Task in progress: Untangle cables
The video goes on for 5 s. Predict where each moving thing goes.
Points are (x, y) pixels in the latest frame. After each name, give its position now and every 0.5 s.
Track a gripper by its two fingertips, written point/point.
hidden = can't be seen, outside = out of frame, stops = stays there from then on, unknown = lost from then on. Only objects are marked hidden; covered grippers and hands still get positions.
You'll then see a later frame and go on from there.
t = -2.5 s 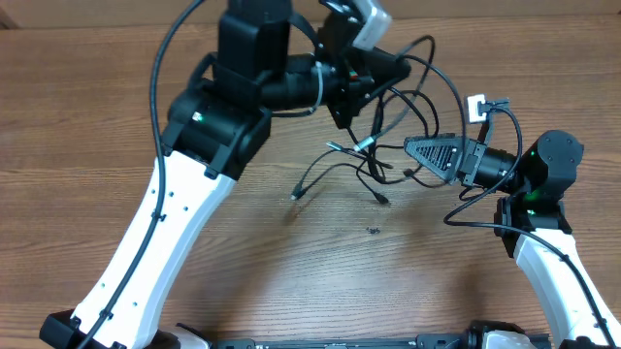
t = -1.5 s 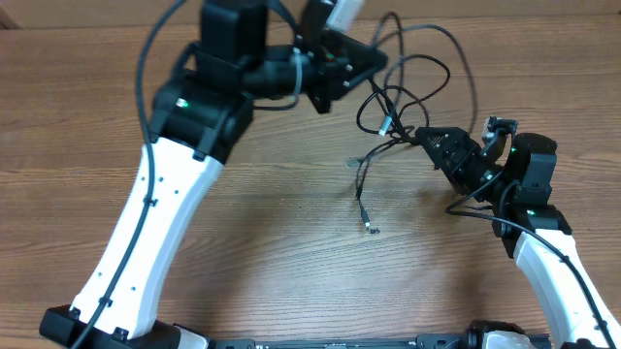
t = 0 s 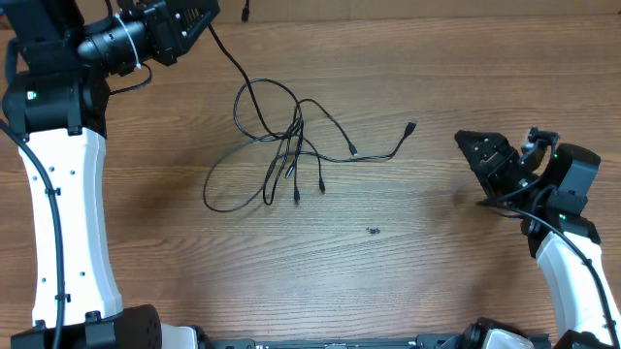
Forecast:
black cable with silver USB plug: (306, 136) (315, 146) (325, 158) (325, 158) (325, 158) (322, 158) (301, 78) (296, 81) (311, 124) (374, 159) (374, 176)
long black cable: (267, 111) (281, 135) (296, 161) (296, 161) (296, 161) (296, 161) (277, 58) (273, 75) (312, 111) (378, 150) (376, 168)
short black cable: (264, 170) (275, 177) (286, 184) (286, 184) (286, 184) (283, 182) (257, 82) (236, 115) (283, 156) (351, 182) (357, 190)
robot's left gripper: (217, 7)/(218, 7) (271, 32)/(287, 37) (212, 78)/(260, 72) (258, 98)/(303, 106) (266, 133)/(303, 141) (281, 144)/(281, 144) (269, 7)/(269, 7) outside (321, 44)/(321, 44) (417, 117)/(418, 117) (434, 132)/(434, 132)
robot's right gripper: (458, 136)/(473, 162) (435, 148)/(447, 155) (434, 149)/(445, 155) (434, 149)/(445, 154) (434, 148)/(445, 154) (434, 148)/(445, 154) (434, 148)/(445, 154) (434, 148)/(446, 154) (429, 149)/(440, 150) (419, 150)/(431, 150) (415, 150)/(435, 159)

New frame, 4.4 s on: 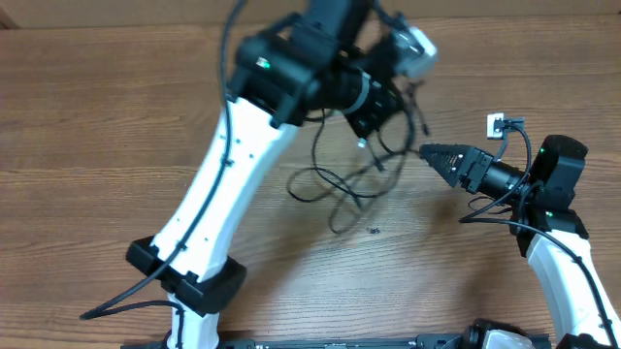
black cable with silver USB plug: (374, 155) (374, 176) (374, 173) (357, 155) stops
long black cable: (378, 145) (378, 170) (369, 163) (354, 160) stops
short black cable: (349, 179) (357, 192) (359, 184) (388, 165) (388, 165) (388, 165) (388, 165) (388, 165) (388, 165) (385, 169) (381, 175)
robot's left gripper: (404, 108)/(404, 109) (433, 131)/(433, 132) (411, 114)/(411, 115) (290, 75)/(291, 75) (303, 60)/(334, 91) (306, 58)/(350, 92) stops
robot's right gripper: (421, 150)/(433, 150) (414, 150)/(432, 158) (415, 148)/(436, 159) (420, 150)/(444, 164) (419, 151)/(442, 164) (407, 159)/(421, 178) (395, 161)/(408, 178) (390, 158)/(398, 170) (391, 157)/(398, 168) (387, 159)/(391, 165) (384, 169)/(384, 169)

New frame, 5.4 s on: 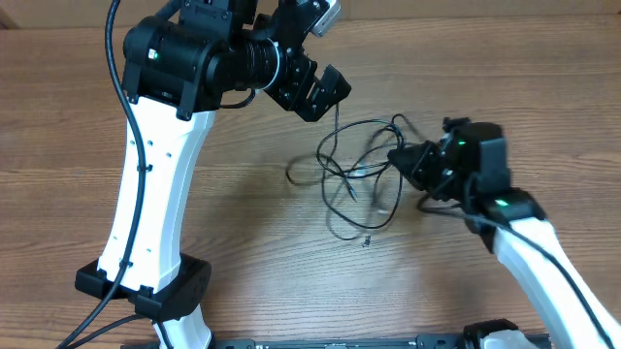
black cable with silver USB plug: (354, 160) (374, 155) (357, 186) (357, 184) (358, 192) (360, 200) (361, 208) (384, 163) (376, 163) (378, 157) (380, 150)
long black cable: (359, 165) (380, 150) (386, 155) (383, 157) (381, 158) (379, 159) (376, 160) (393, 131) (390, 131) (392, 128) (393, 126)
short black cable: (378, 179) (406, 176) (409, 182) (409, 182) (408, 184) (407, 185) (406, 186) (422, 163) stops
robot's left gripper: (303, 57)/(347, 91) (304, 58)/(348, 91) (338, 108)/(364, 155) (352, 115)/(374, 162) (352, 89)/(381, 131) (272, 61)/(323, 83) (293, 97)/(328, 130) (334, 103)/(352, 147) (369, 119)/(374, 170) (353, 115)/(359, 168) (353, 119)/(358, 169)
robot's right gripper: (392, 155)/(392, 155) (410, 137)/(410, 137) (399, 135)/(399, 135) (398, 135)/(398, 135) (398, 137)/(398, 137) (398, 138)/(398, 138) (401, 122)/(401, 122) (433, 77)/(433, 77) (418, 71)/(418, 71) (410, 63)/(410, 63) (416, 57)/(416, 57)

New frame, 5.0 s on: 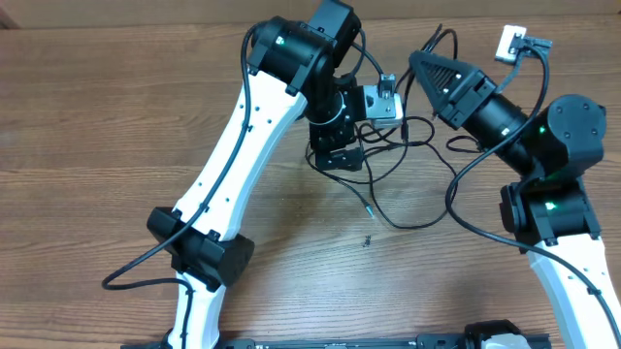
black cable with silver USB plug: (380, 150) (391, 145) (396, 143) (399, 138) (372, 125) (339, 115) (325, 116) stops
long black cable: (393, 126) (400, 125) (403, 124) (398, 119) (365, 103) (325, 94) (299, 106) (306, 112) (298, 116) stops
short black cable: (419, 163) (419, 163) (419, 163) (414, 164) (412, 166) (411, 167) stops
robot's left gripper: (353, 119)/(358, 169) (362, 117)/(367, 166) (370, 118)/(374, 167) (382, 123)/(382, 123) (295, 59)/(295, 60) (211, 58)/(211, 58) (203, 61)/(203, 61) (210, 66)/(248, 70) (180, 66)/(233, 70) stops
robot's right gripper: (416, 57)/(416, 57) (423, 54)/(423, 54) (422, 56)/(422, 56) (423, 56)/(423, 56) (441, 69)/(441, 69) (491, 94)/(491, 94) (476, 100)/(493, 124) (385, 120)/(418, 118) (315, 129)/(349, 110) (309, 129)/(336, 113) (304, 135)/(320, 124)

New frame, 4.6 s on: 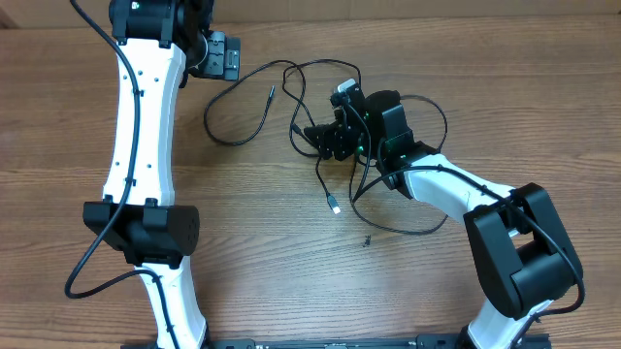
black cable with silver USB plug: (322, 116) (322, 116) (328, 116) (334, 116) (356, 92) (463, 160) (551, 219) (562, 213) (560, 179) (555, 165) (555, 165)
long black cable: (296, 116) (296, 116) (299, 122) (302, 128) stops
robot's right gripper: (309, 129)/(335, 113) (310, 130)/(313, 127) (312, 101)/(312, 101) (369, 57)/(369, 57) (436, 11)/(436, 11) outside outside outside outside (540, 86)/(562, 102) (384, 123)/(416, 129)

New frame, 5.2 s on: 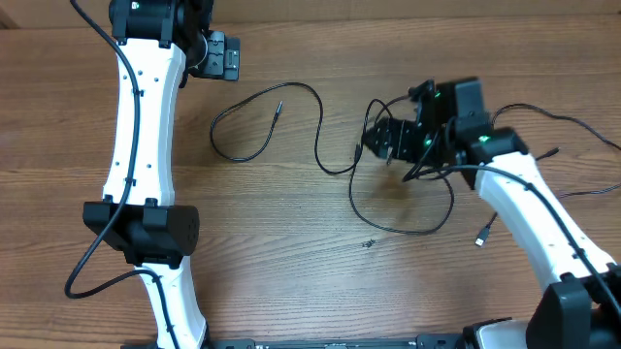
long black cable: (303, 129) (303, 129) (302, 127) (308, 100) (407, 63) (409, 53) (385, 53) (400, 53) (408, 53) (456, 91) (505, 129)
short black cable: (408, 169) (408, 169) (408, 169) (401, 152) (415, 113) (416, 102) (406, 100) (405, 94) (396, 85) stops
robot's right gripper: (365, 141)/(398, 147) (336, 155)/(365, 157) (348, 156)/(348, 156) (352, 42)/(352, 42) outside outside outside outside outside outside outside

